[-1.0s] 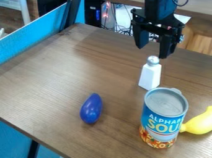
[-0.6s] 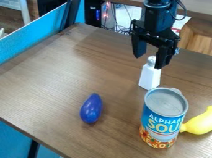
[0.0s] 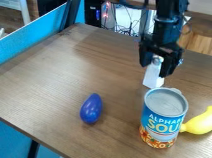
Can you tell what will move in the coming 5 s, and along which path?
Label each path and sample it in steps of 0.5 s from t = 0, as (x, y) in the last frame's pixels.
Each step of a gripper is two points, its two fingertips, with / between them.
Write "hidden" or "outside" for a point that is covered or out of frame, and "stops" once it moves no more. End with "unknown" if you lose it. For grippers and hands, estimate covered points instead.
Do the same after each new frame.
white salt shaker: (155, 73) (161, 72) (160, 67) (105, 53) (68, 48) (57, 58) (50, 64) stops
black robot gripper: (143, 66)/(162, 77) (148, 71)/(163, 79) (144, 67)/(159, 74) (88, 53)/(102, 60) (51, 49)/(64, 55) (41, 59)/(52, 65) (35, 66)/(44, 71) (32, 59)/(44, 65) (43, 40)/(58, 48) (96, 34)/(111, 45) (163, 44)/(178, 58)

